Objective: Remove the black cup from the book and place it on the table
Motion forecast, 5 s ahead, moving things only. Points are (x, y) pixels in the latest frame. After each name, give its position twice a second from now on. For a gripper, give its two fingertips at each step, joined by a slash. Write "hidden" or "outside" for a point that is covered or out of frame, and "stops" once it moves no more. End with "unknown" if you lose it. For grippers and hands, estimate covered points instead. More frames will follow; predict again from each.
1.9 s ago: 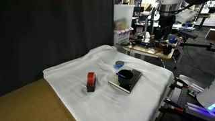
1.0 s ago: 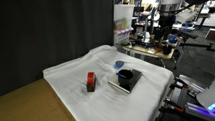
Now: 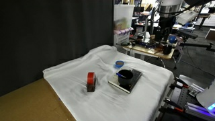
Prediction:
gripper: (164, 41)/(158, 46) (163, 42)/(158, 48) (163, 44)/(157, 50) (163, 45)/(157, 52) (155, 50)/(150, 56) (152, 52)/(147, 58) (152, 52)/(147, 58) (152, 54)/(147, 60) (152, 55)/(147, 60) stops

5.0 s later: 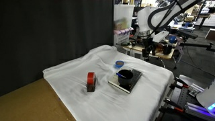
gripper: (153, 55)/(148, 61) (154, 56)/(148, 61) (154, 56)/(148, 61) (152, 57)/(146, 62) (149, 59)/(140, 65) (149, 59)/(140, 65) (149, 59)/(140, 65) (153, 60)/(142, 65) (153, 60)/(142, 65) (153, 60)/(142, 64) (152, 61)/(141, 65)

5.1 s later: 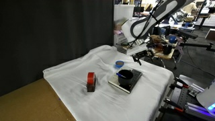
gripper: (152, 62)/(141, 65) (152, 62)/(141, 64) (152, 61)/(141, 64) (152, 61)/(141, 64) (152, 61)/(141, 64) (144, 64)/(134, 65) (132, 66)/(122, 64) (124, 67)/(116, 64) stops

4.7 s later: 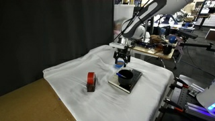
gripper: (125, 67)/(116, 64) (125, 66)/(117, 63) (130, 65)/(122, 62) (137, 64)/(129, 61) (141, 64)/(133, 61) (141, 64)/(133, 61) (135, 63)/(127, 59) (127, 61)/(121, 56) (127, 61)/(120, 56) (125, 60)/(118, 56) (122, 59)/(117, 54)

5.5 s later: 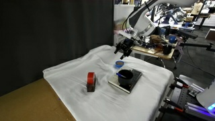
gripper: (121, 59)/(115, 54) (121, 59)/(115, 54) (118, 58)/(113, 52) (117, 58)/(112, 52) (118, 59)/(113, 54) (126, 61)/(121, 56) (132, 63)/(127, 58) (135, 66)/(130, 61) (136, 67)/(130, 62) (136, 66)/(130, 61) (135, 65)/(128, 60)

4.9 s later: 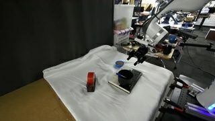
gripper: (135, 65)/(128, 60) (136, 64)/(128, 59) (136, 64)/(129, 59) (136, 66)/(129, 60) (136, 66)/(129, 61) (136, 66)/(129, 61) (138, 70)/(130, 65) (140, 76)/(132, 71) (140, 76)/(132, 71) (139, 74)/(132, 69) (138, 74)/(131, 69)

